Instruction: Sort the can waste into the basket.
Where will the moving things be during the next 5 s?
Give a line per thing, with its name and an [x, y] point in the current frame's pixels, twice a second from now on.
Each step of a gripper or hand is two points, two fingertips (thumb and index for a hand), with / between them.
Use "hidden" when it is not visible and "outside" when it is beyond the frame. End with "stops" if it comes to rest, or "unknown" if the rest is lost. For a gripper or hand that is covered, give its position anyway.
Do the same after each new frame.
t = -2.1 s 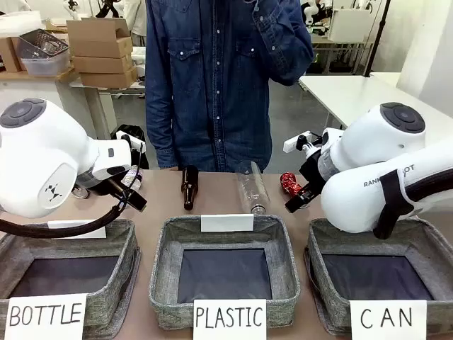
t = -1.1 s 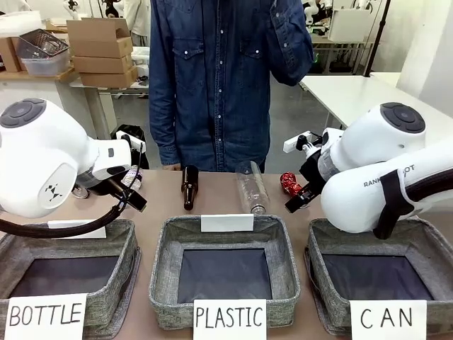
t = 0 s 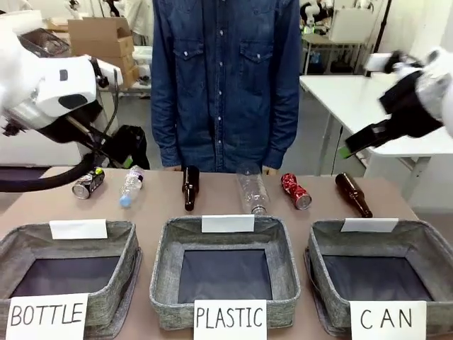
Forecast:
brown glass bottle: [190, 186] [190, 186] [190, 186] [190, 186] [190, 186] [193, 178] [198, 164] [204, 130] [210, 67] [166, 111] [72, 230]
hand on the left: [180, 175]/[176, 184] [179, 176]/[175, 185] [178, 176]/[174, 186] [177, 177]/[173, 186] [188, 157]/[185, 168] [199, 143]/[195, 157] [205, 143]/[196, 157] [206, 121]/[200, 132] [198, 66]/[209, 70] [160, 106]/[163, 115] [91, 217]/[70, 235]
robot's left gripper: [127, 162]/[97, 145] [125, 157]/[95, 143] [39, 103]/[33, 125] [4, 82]/[18, 120] outside/[9, 126] stops
robot's right gripper: [372, 142]/[342, 150] [384, 146]/[353, 146] [424, 150]/[424, 116] [431, 142]/[441, 98] [425, 152]/[425, 112] [374, 156]/[343, 143] [366, 161]/[333, 152] [327, 167]/[299, 162] [307, 184]/[283, 184] [301, 193]/[283, 193] [294, 194]/[289, 194]

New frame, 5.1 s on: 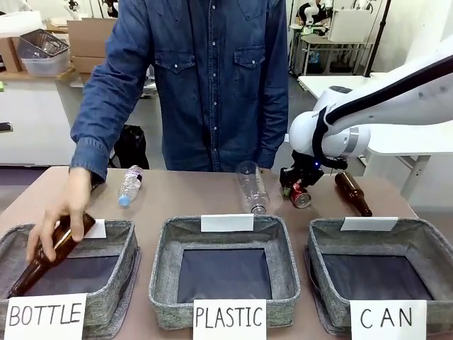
crushed red can: [297, 191] [312, 181] [327, 170] [356, 164] [375, 191] [391, 214] [384, 233] [373, 269] [377, 284] [382, 288] [382, 288]
brown glass bottle: [53, 254] [62, 262] [71, 271] [79, 278] stops
large clear plastic bottle: [252, 188] [252, 188] [252, 188] [252, 188] [252, 188] [252, 188] [252, 188] [252, 188] [246, 157] [232, 89] [230, 66]
hand on the left: [78, 239]/[52, 259] [118, 210]/[99, 224] [158, 181]/[146, 188] [188, 165]/[182, 169] outside outside outside outside [186, 176]/[181, 185] stops
hand on the right: [259, 176]/[263, 186] outside outside outside outside [259, 176]/[263, 185] [258, 173]/[262, 179] [247, 168]/[261, 176] [239, 140]/[250, 160] [250, 76]/[234, 108] [253, 64]/[247, 83]
robot's right gripper: [297, 194]/[285, 194] [293, 194]/[291, 194] [294, 189]/[293, 189] [340, 177]/[340, 177] [375, 220]/[375, 220] [375, 234]/[375, 235] [384, 222]/[379, 237] [386, 218]/[377, 234] [387, 216]/[375, 230] [396, 191]/[394, 166] [374, 166]/[379, 126]

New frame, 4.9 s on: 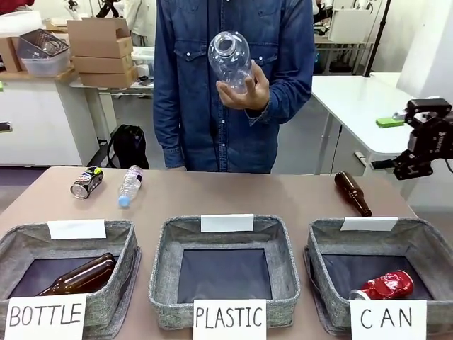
large clear plastic bottle: [231, 62] [225, 101] [210, 222] [206, 266] stops
hand on the right: [253, 62]/[247, 79] [246, 89]/[243, 114] [223, 183]/[229, 222] [213, 230]/[210, 261] [226, 198]/[225, 217] [243, 149]/[247, 157] [257, 173]/[261, 181] [254, 173]/[259, 181] [253, 171]/[257, 178] [291, 174]/[300, 177] [340, 194]/[366, 194]
robot's left gripper: [0, 87]/[9, 123] [0, 87]/[9, 123] [0, 87]/[9, 123] [3, 91]/[10, 127] [61, 176]/[35, 189] [78, 172]/[52, 160] [79, 176]/[52, 166] [82, 173]/[59, 164] [90, 178]/[69, 173] [96, 183]/[76, 179] [102, 184]/[82, 180]
robot's right gripper: [375, 165]/[381, 124] [385, 173]/[390, 134] stops

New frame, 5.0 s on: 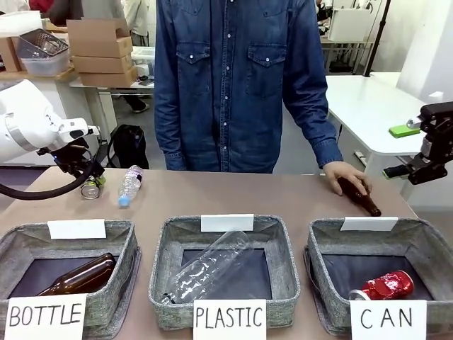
black Pepsi can: [92, 183] [88, 182] [84, 171] [75, 158] [50, 145] [24, 133] hidden hidden hidden [127, 133] [266, 168]
brown glass bottle: [357, 193] [266, 155] [241, 101] [230, 58] [208, 71] [186, 83] [91, 180] [42, 259] [47, 270] stops
hand on the left: outside outside outside [203, 128]/[202, 143] [200, 109]/[194, 131] [196, 90]/[185, 118] [107, 180]/[78, 189] [53, 256]/[12, 257] [113, 215]/[87, 221] [188, 151]/[184, 157] outside
hand on the right: [340, 194]/[366, 194] [258, 143]/[266, 166] [245, 95]/[242, 111] [250, 66]/[241, 70] [259, 110]/[255, 116] [267, 155]/[269, 162] [269, 172]/[273, 177] [266, 171]/[270, 174] [262, 172]/[267, 176] [259, 174]/[264, 181] outside
robot's left gripper: [102, 184]/[82, 180] [95, 184]/[90, 183] [96, 184]/[88, 183] [89, 157]/[80, 155] [57, 156]/[50, 147] [59, 160]/[53, 151] outside outside outside [150, 139]/[143, 126] [286, 179]/[278, 166]
robot's right gripper: [386, 174]/[391, 134] [386, 174]/[391, 134] [386, 174]/[391, 134] [386, 173]/[391, 134] [386, 173]/[391, 134] [386, 174]/[391, 134] [386, 174]/[391, 134] [386, 174]/[391, 134] [386, 174]/[391, 134] [438, 179]/[443, 136] outside

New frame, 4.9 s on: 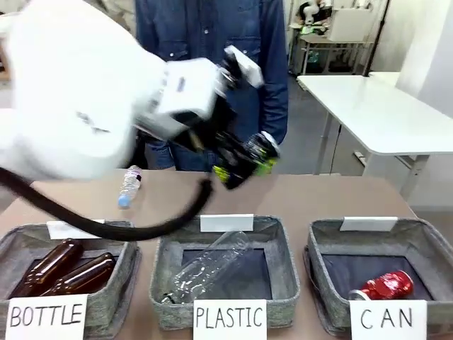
crushed red can: [382, 288] [382, 288] [387, 291] [392, 293] [396, 295] stops
black Pepsi can: [246, 160] [345, 198] [360, 220] [376, 241] [388, 258] [389, 261] stops
small plastic bottle with blue cap: [131, 186] [131, 186] [131, 186] [131, 186] [138, 180] [178, 145] [219, 86] [222, 84] [230, 176] [244, 260] [250, 272]
hand on the left: outside outside outside outside [139, 177]/[115, 178] outside [208, 89]/[219, 97] [210, 84]/[224, 98] [234, 162]/[239, 187] [261, 214]/[252, 233] [244, 162]/[245, 176]
robot's left gripper: [266, 171]/[258, 158] [365, 212]/[355, 198] [393, 212]/[382, 200] [391, 221]/[376, 200] [392, 222]/[371, 192] [335, 215]/[319, 190] [217, 144]/[201, 132] [50, 115]/[26, 133] outside outside outside
robot's right gripper: outside outside outside outside outside outside outside [375, 158]/[384, 118] [370, 128]/[383, 85] [365, 133]/[377, 90] [365, 134]/[377, 90]

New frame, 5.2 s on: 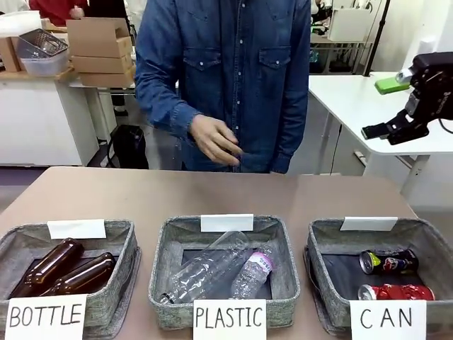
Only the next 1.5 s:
hand on the left: [237, 142]/[241, 153] [191, 164]/[189, 171] [175, 175]/[170, 184] [175, 176]/[170, 186]

